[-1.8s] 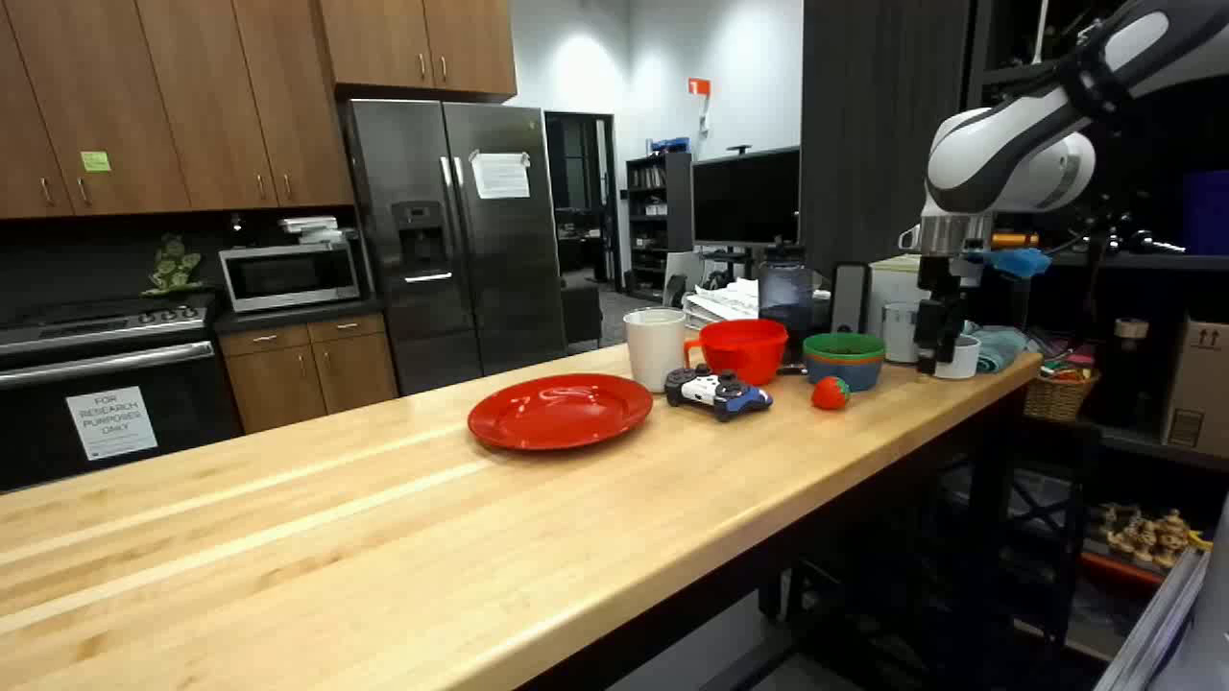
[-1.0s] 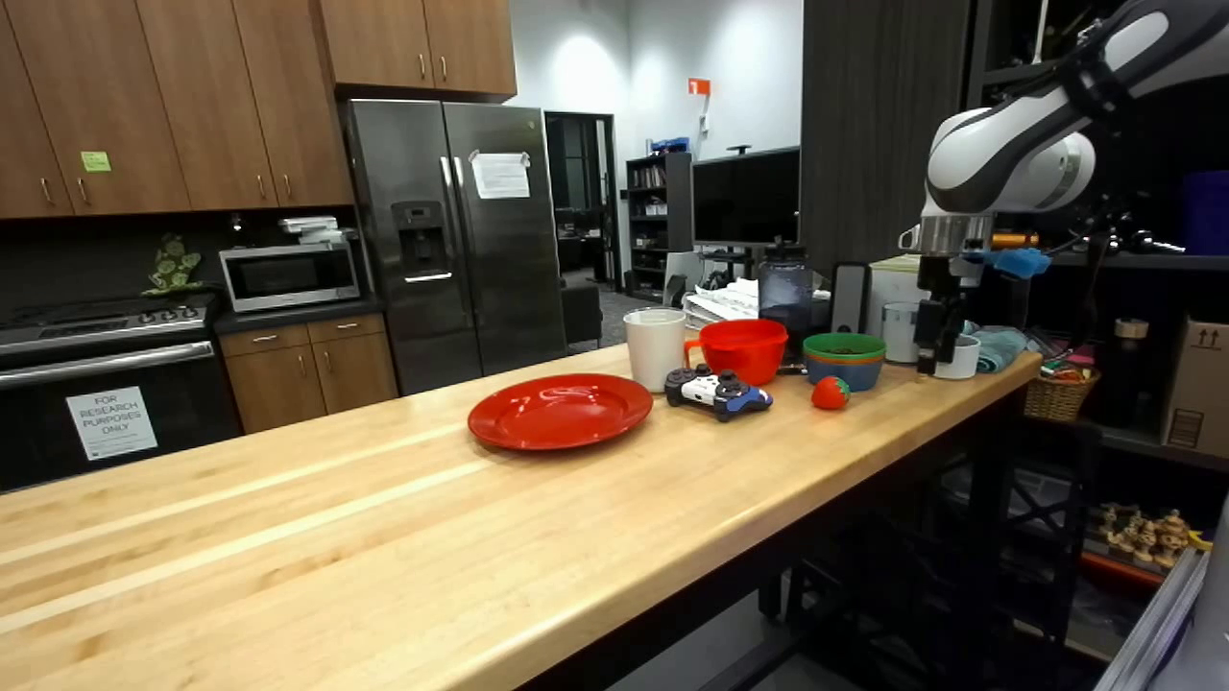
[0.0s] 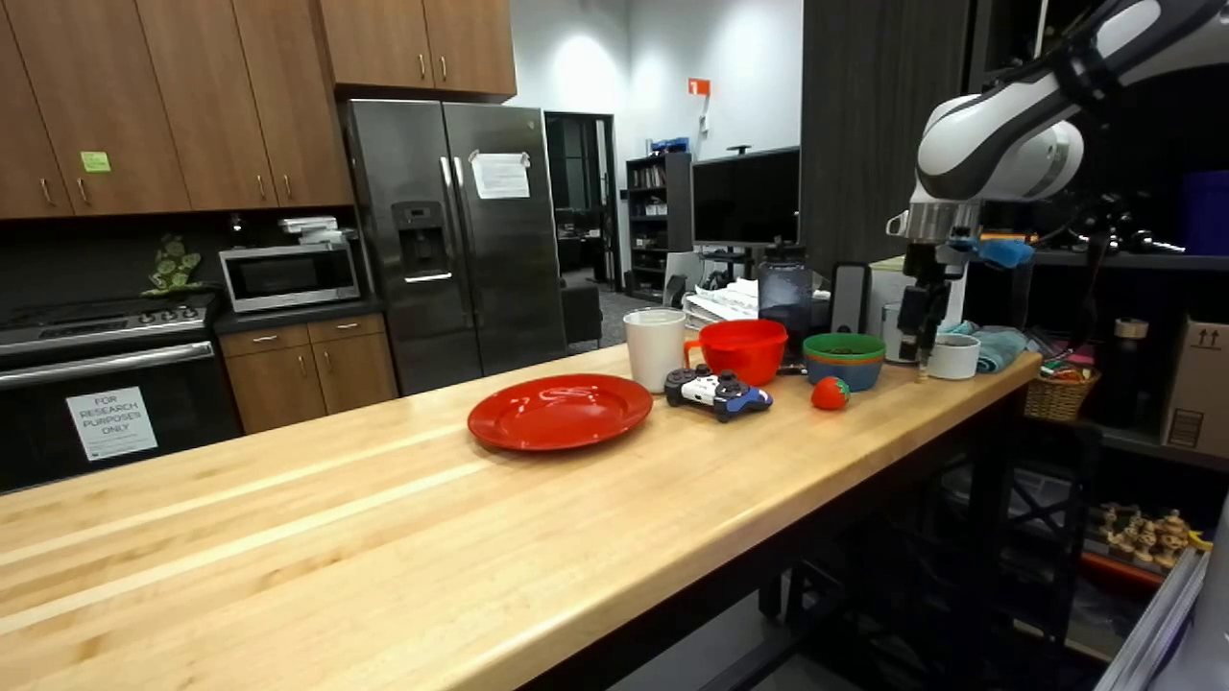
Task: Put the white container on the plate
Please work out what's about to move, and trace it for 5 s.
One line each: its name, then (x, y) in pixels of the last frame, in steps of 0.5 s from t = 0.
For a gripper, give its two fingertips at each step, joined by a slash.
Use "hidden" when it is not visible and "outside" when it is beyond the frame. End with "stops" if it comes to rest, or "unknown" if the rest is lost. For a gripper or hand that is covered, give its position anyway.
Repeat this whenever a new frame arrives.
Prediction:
gripper: (923, 349)/(907, 360) (855, 311)/(842, 322) (785, 285)/(771, 298) (731, 284)/(722, 297) (696, 279)/(696, 295) (678, 301)/(695, 317) (673, 288)/(687, 308) (668, 303)/(681, 325) (664, 333)/(677, 358) (667, 335)/(675, 354) (671, 342)/(673, 347)

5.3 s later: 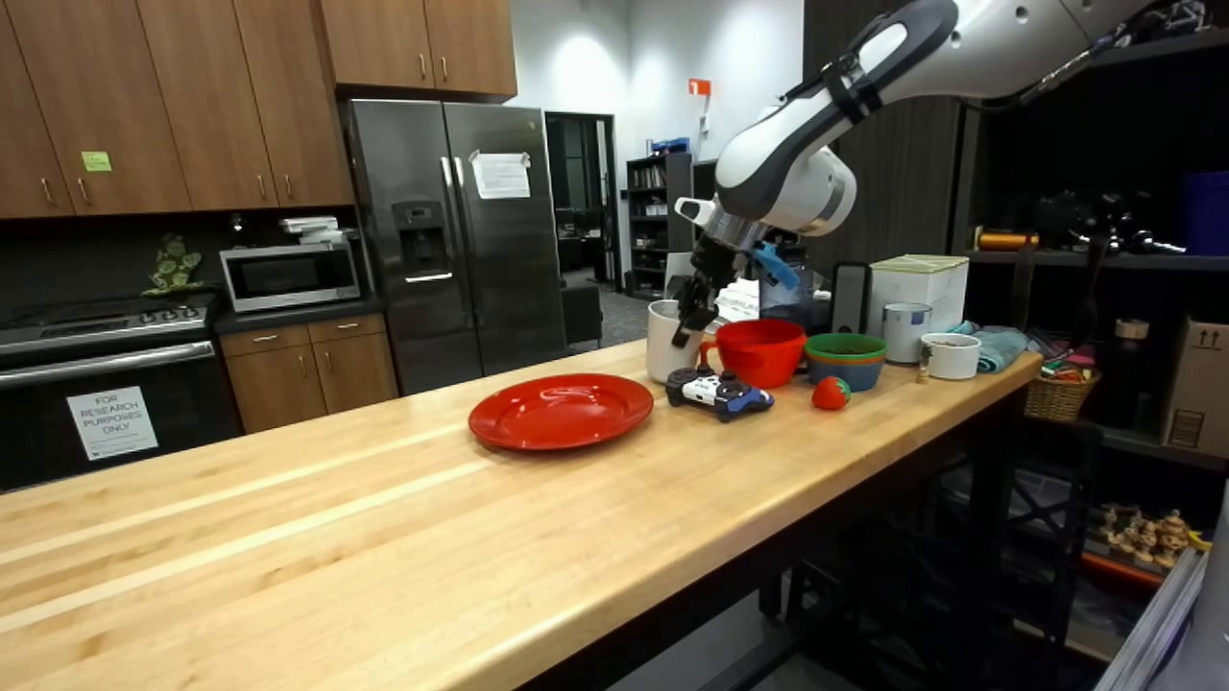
white plastic container: (674, 342) (672, 297) (641, 273) (590, 286) (589, 333) (611, 368) (604, 375) (594, 380) (574, 382) (574, 379) (582, 373)
gripper: (676, 341)/(677, 344) (677, 300)/(678, 303) (646, 270)/(647, 272) (588, 276)/(590, 278) (594, 330)/(596, 332) (617, 365)/(618, 367) (625, 364)/(626, 366) (612, 369)/(614, 371) (577, 375)/(578, 377) (578, 372)/(580, 374) (587, 367)/(588, 368)

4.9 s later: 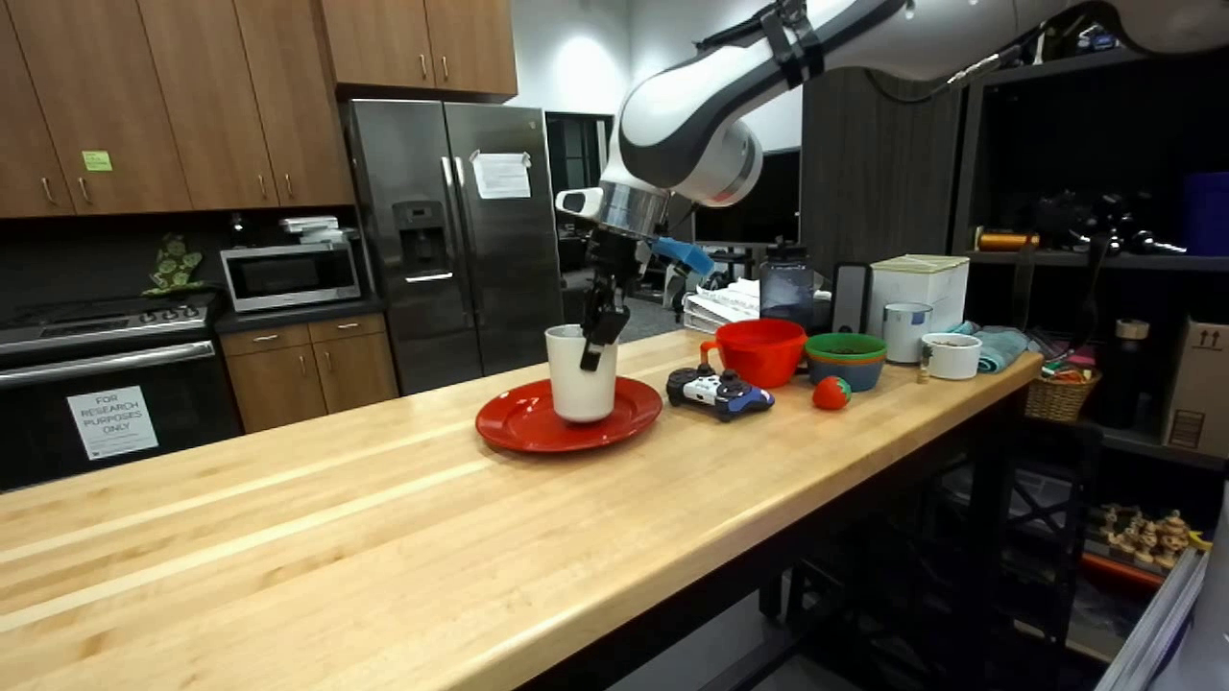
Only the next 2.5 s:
gripper: (586, 366)/(587, 368) (590, 371)/(591, 373) (591, 365)/(596, 372) (591, 342)/(601, 359) (596, 282)/(602, 301) (651, 278)/(642, 298)

